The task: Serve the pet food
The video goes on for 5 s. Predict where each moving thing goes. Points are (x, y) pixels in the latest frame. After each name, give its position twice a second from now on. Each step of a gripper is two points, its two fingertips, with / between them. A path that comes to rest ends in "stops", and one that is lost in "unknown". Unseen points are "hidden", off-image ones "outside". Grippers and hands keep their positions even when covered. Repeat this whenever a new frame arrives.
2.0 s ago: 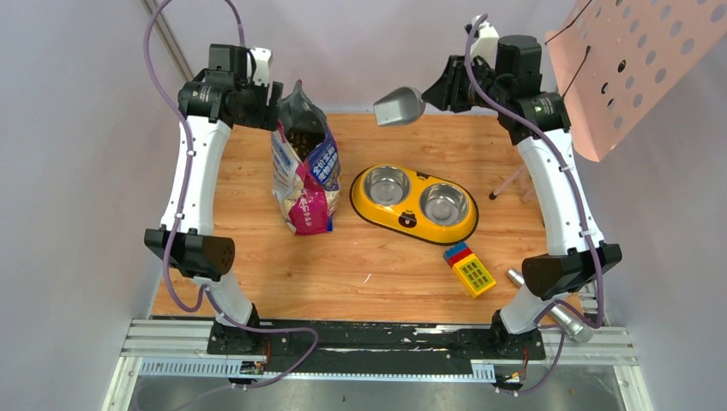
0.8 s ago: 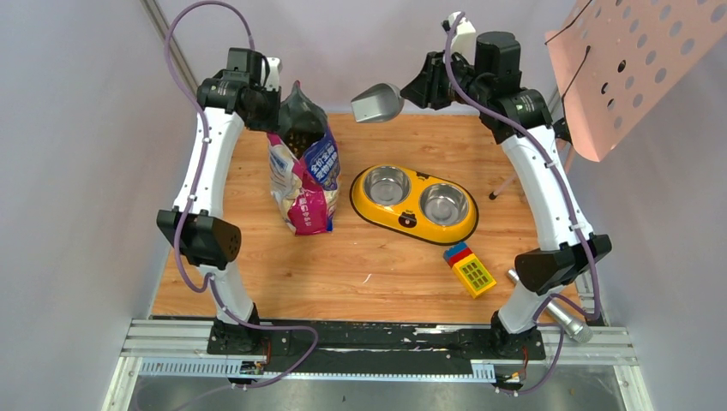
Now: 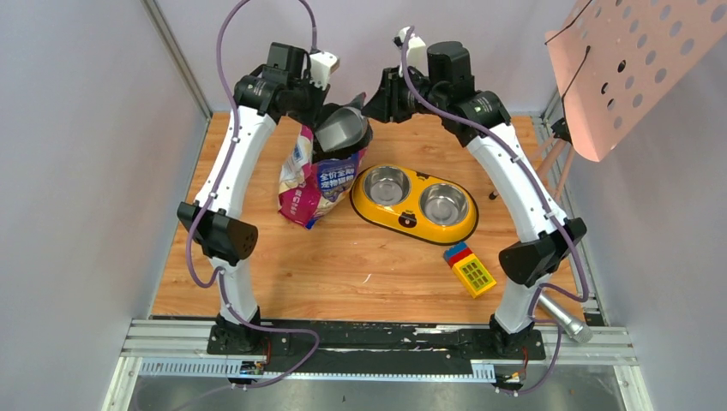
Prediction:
metal scoop: (344, 126) (358, 144) (353, 158) hidden hidden (338, 151) (336, 147) (338, 138) (341, 130) stops
robot's left gripper: (320, 118)/(320, 118) (333, 124)/(333, 124) (338, 127)/(338, 127) (337, 127)/(337, 127) (327, 120)/(327, 120) (320, 118)/(320, 118) (318, 122)/(318, 122) (314, 125)/(314, 125) (304, 125)/(304, 125) stops
robot's right gripper: (364, 110)/(370, 108) (369, 130)/(376, 128) (360, 145)/(367, 143) (355, 152)/(363, 151) (341, 157)/(347, 157) (342, 147)/(346, 149) (345, 139)/(349, 141) (351, 120)/(355, 122) (373, 110)/(376, 115) (362, 112)/(367, 115) (366, 114)/(370, 118)

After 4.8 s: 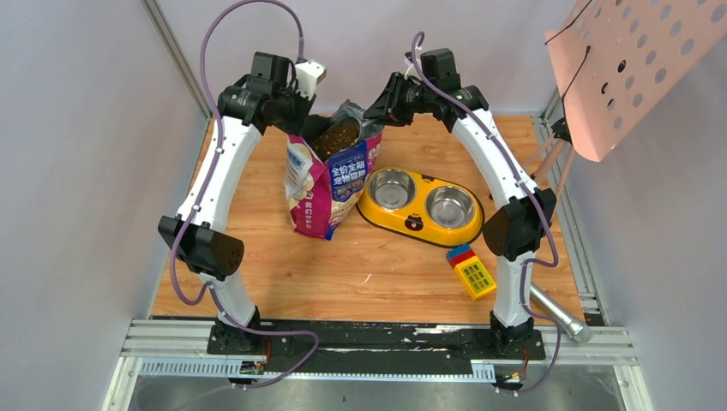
metal scoop: (342, 135) (343, 134) (351, 124) (374, 126) (395, 131) (407, 142) (412, 160) (413, 171) (406, 178) (406, 175) (405, 170)
pink and blue pet food bag: (329, 171) (326, 174) (324, 174) (306, 173) (293, 173) stops
robot's left gripper: (302, 126)/(302, 126) (294, 129)/(294, 129) (290, 130)/(290, 130) (268, 130)/(268, 130) (249, 133)/(249, 133) (247, 134)/(247, 134) (246, 136)/(246, 136) (246, 137)/(246, 137) stops
robot's right gripper: (366, 116)/(370, 119) (373, 115)/(376, 120) (384, 107)/(385, 113) (405, 99)/(406, 106) (426, 123)/(427, 129) (434, 129)/(434, 135) (437, 146)/(438, 150) (437, 157)/(441, 160) (424, 160)/(428, 162) (423, 158)/(427, 158) (412, 156)/(418, 154)

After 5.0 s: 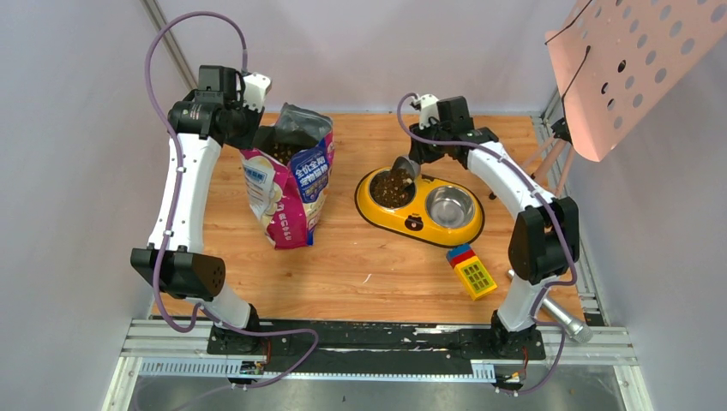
metal scoop: (404, 169) (401, 153) (398, 136) (357, 101) (336, 119) (335, 144) (334, 162) (330, 159) (325, 156) (321, 151) (320, 143)
pink and blue pet food bag: (289, 175) (290, 175) (292, 175) (297, 175) (308, 179) stops
robot's left gripper: (248, 142)/(248, 142) (251, 142)/(251, 142) (257, 141)/(257, 141) (268, 140)/(268, 140) (286, 139)/(286, 139) (301, 137)/(301, 137) (303, 136)/(303, 136) (302, 135)/(302, 135) (296, 132)/(296, 132) (291, 131)/(291, 131) (284, 131)/(284, 131)
robot's right gripper: (411, 157)/(417, 154) (412, 154)/(418, 150) (404, 129)/(410, 125) (380, 66)/(387, 62) (354, 112)/(360, 108) (343, 137)/(350, 134) (338, 158)/(345, 155) (329, 167)/(335, 164) (326, 165)/(331, 164) (335, 138)/(339, 140) (341, 124)/(345, 128)

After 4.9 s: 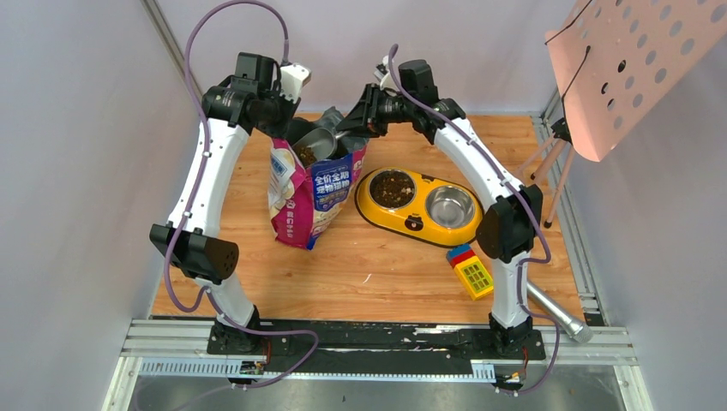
metal scoop: (319, 144) (325, 137) (339, 125) (360, 132) (382, 140) (403, 149) (414, 164) (417, 182) (415, 180) (416, 177) (409, 175)
robot's left gripper: (285, 130)/(285, 130) (281, 130)/(281, 130) (275, 131)/(275, 131) (274, 131)/(274, 131) (268, 132)/(268, 132) stops
robot's right gripper: (339, 128)/(343, 131) (354, 119)/(356, 125) (370, 107)/(371, 113) (404, 113)/(404, 119) (420, 124)/(420, 130) (435, 136)/(435, 141) (440, 151)/(443, 155) (438, 167)/(442, 170) (423, 167)/(429, 168) (425, 164)/(431, 164) (413, 158)/(420, 157)

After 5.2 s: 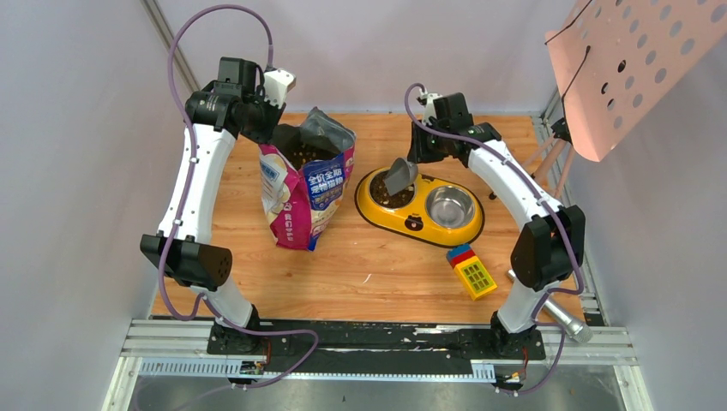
metal scoop: (401, 175) (405, 162) (372, 100) (340, 136) (333, 157) hidden hidden (333, 152) (337, 144) (342, 138) (346, 129)
pink and blue pet food bag: (306, 178) (306, 178) (309, 178) (315, 181) (318, 183) (317, 184) (318, 184) (320, 182) (320, 181) stops
robot's left gripper: (270, 137)/(270, 137) (272, 137)/(272, 137) (281, 136)/(281, 136) (298, 136)/(298, 136) (305, 138)/(305, 138) (304, 137)/(304, 137) (302, 136)/(302, 136) (303, 135)/(303, 135) (296, 135)/(296, 135) (289, 135)/(289, 135) (286, 134)/(286, 134)
robot's right gripper: (410, 158)/(417, 157) (413, 148)/(419, 146) (394, 81)/(400, 78) (350, 130)/(356, 126) (341, 146)/(348, 143) (337, 163)/(343, 160) (335, 166)/(340, 164) (343, 141)/(346, 143) (364, 125)/(367, 129) (374, 117)/(376, 123) (378, 110)/(380, 117)

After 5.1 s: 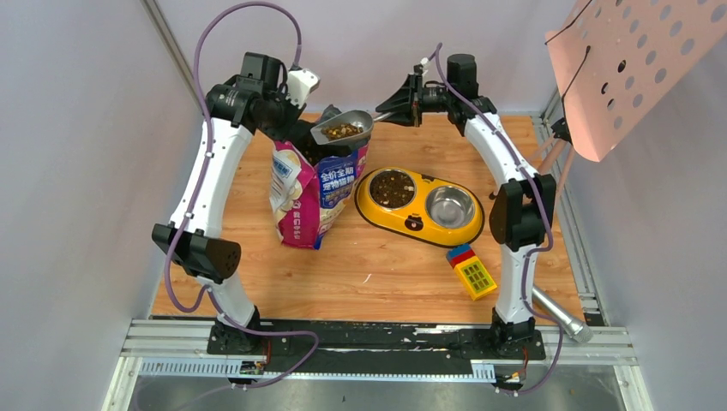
metal scoop: (346, 127) (362, 131) (392, 141) (416, 158) (427, 177) (442, 193) (464, 202) (473, 211) (479, 206) (470, 211) (458, 218)
robot's right gripper: (377, 110)/(378, 116) (395, 114)/(395, 120) (424, 127)/(424, 133) (445, 146)/(445, 152) (447, 172)/(448, 177) (471, 188)/(471, 193) (493, 198)/(494, 204) (499, 204)/(503, 208) (497, 199)/(503, 201) (501, 201)/(507, 204) (451, 215)/(457, 214)

